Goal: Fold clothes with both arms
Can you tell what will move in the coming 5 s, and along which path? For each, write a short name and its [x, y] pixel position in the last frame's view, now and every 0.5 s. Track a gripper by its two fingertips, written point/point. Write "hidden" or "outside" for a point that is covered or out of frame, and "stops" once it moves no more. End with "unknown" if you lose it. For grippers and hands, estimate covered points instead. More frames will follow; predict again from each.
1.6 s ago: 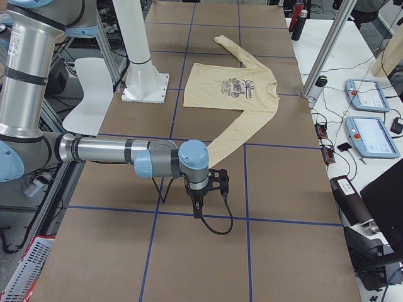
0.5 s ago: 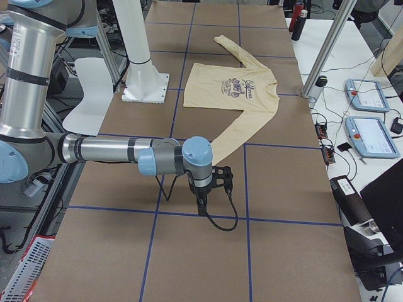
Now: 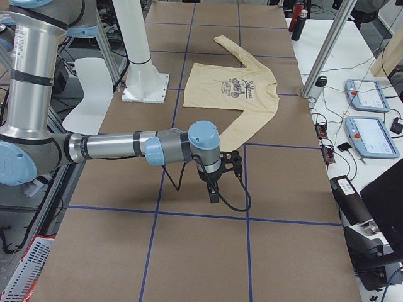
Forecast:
robot's right gripper: [212, 178]/[215, 199] [227, 157]/[233, 177] [232, 148]/[238, 167] [225, 140]/[227, 159] [217, 146]/[216, 162] [211, 152]/[209, 166] [210, 158]/[209, 169] [210, 161]/[210, 169] [210, 161]/[210, 169] [210, 163]/[209, 169] [210, 166]/[210, 167]

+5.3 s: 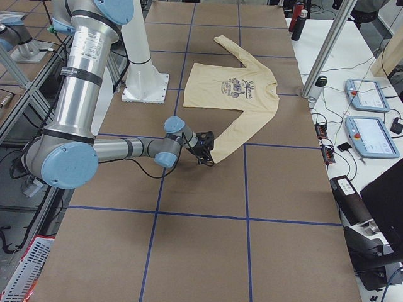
yellow long-sleeve printed shirt: [236, 94] [237, 93] [236, 92] [235, 89] [233, 87] stops
robot's left gripper: outside outside outside outside outside outside outside outside [240, 0]/[235, 6] [233, 13]/[230, 19] [228, 27]/[226, 32]
robot's right gripper: [211, 160]/[211, 160] [224, 137]/[224, 137] [244, 100]/[244, 101] [255, 72]/[255, 72] [263, 54]/[263, 54] [259, 47]/[259, 47] [257, 38]/[256, 41] [256, 29]/[253, 38] [257, 47]/[256, 56] [250, 74]/[252, 85] [242, 89]/[245, 101]

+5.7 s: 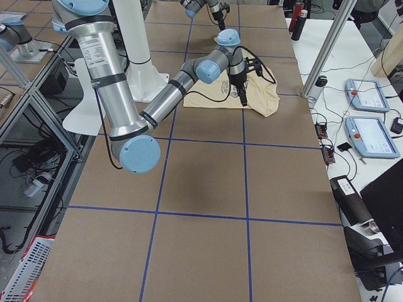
robot's left gripper: [225, 33]/[225, 35] [224, 34]/[224, 37] [223, 36]/[223, 38] [223, 37]/[222, 38] [222, 38]/[222, 38] [222, 38]/[222, 38] [231, 38]/[231, 38] [243, 39]/[243, 40] [258, 50]/[258, 50] [263, 70]/[263, 70] [261, 85]/[261, 85]

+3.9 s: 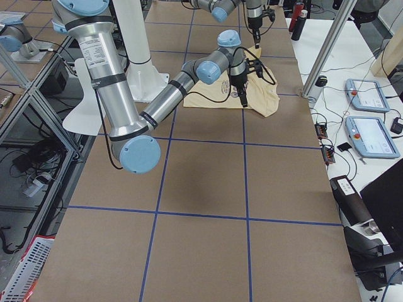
robot's left gripper: [256, 48]/[256, 49] [263, 67]/[263, 67] [261, 83]/[261, 83] [259, 85]/[262, 90] [246, 65]/[247, 72] [229, 39]/[226, 44] [221, 38]/[217, 43] [209, 48]/[205, 55] [203, 57]/[200, 63] [202, 60]/[200, 65] [198, 63]/[195, 68]
robot's right gripper: [242, 93]/[245, 107] [242, 93]/[245, 106] [242, 93]/[246, 107] [243, 94]/[246, 107] [242, 88]/[243, 101] [228, 82]/[228, 95] [211, 80]/[211, 92] [203, 88]/[203, 99] stops

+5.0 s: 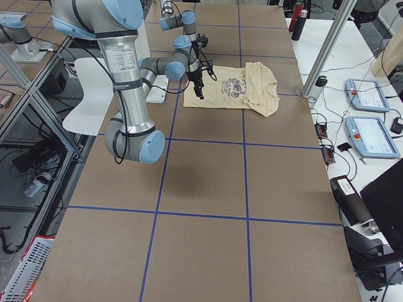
yellow long-sleeve printed shirt: [232, 87] [232, 87] [232, 87] [231, 86] [231, 86] [231, 86] [231, 86] [231, 86] [232, 86] [233, 86] [221, 84]
robot's left gripper: [198, 64]/[195, 68] [196, 65]/[195, 68] [195, 63]/[195, 63] [194, 59]/[194, 59] [194, 59]/[194, 59] [194, 59]/[194, 59] [194, 59]/[194, 59] [194, 59]/[194, 59] [194, 59]/[194, 59] [193, 58]/[193, 58] [187, 46]/[187, 46]
robot's right gripper: [203, 88]/[202, 99] [203, 88]/[202, 99] [200, 89]/[200, 100] [189, 93]/[187, 103] [183, 99]/[180, 106] [186, 102]/[185, 107] [188, 103]/[187, 107] [187, 103]/[186, 107] [187, 105]/[186, 106] [191, 98]/[191, 99] [194, 81]/[194, 81]

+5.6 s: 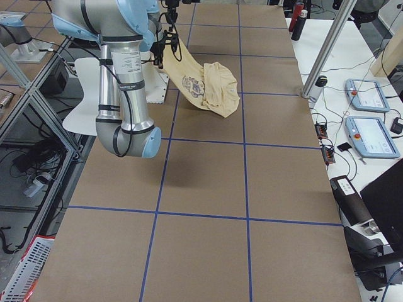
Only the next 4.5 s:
yellow long-sleeve printed shirt: [202, 82] [205, 85] [208, 89] [212, 92] stops
robot's left gripper: [172, 33]/[171, 33] [177, 40]/[177, 40] [199, 50]/[199, 51] [212, 51]/[212, 51] [222, 59]/[222, 59] [225, 65]/[225, 65] [225, 64]/[225, 65] [226, 64]/[226, 64] [226, 61]/[225, 64] [219, 52]/[216, 58]
robot's right gripper: [162, 69]/[162, 69] [178, 78]/[178, 78] [206, 83]/[206, 84] [219, 87]/[219, 87] [226, 96]/[226, 97] [228, 103]/[228, 103] [230, 103]/[230, 104] [231, 103]/[231, 104] [233, 98]/[233, 105] [236, 93]/[237, 105]

